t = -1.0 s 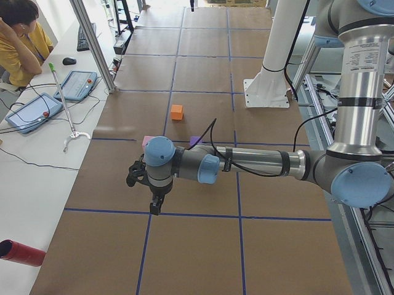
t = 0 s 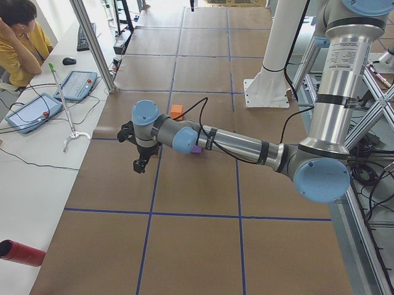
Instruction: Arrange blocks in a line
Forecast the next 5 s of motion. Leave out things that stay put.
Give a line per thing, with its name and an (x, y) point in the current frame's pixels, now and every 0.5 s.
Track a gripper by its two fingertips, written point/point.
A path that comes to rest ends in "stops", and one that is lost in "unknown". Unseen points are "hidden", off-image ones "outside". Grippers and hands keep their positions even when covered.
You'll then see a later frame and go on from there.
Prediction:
orange block: (177, 112) (177, 112) (177, 112) (177, 112) (177, 112) (174, 122) (171, 132) (169, 142) (169, 143) stops
black robot gripper: (139, 172)/(143, 167) (149, 150)/(153, 145) (160, 128)/(163, 123) (170, 112)/(172, 108) (175, 117)/(177, 111) (173, 127)/(175, 120) (170, 138)/(172, 131) (166, 148)/(168, 141) (157, 156)/(159, 149) (147, 164)/(151, 158) (138, 173)/(143, 167)

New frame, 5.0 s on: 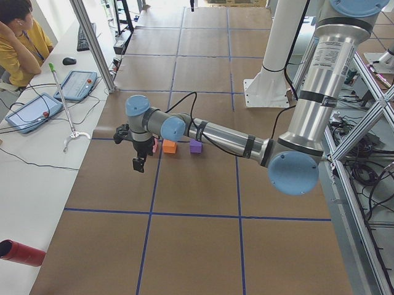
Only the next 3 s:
black robot gripper: (138, 171)/(142, 165) (146, 193)/(149, 187) (153, 214)/(155, 206) (150, 209)/(153, 202) stops

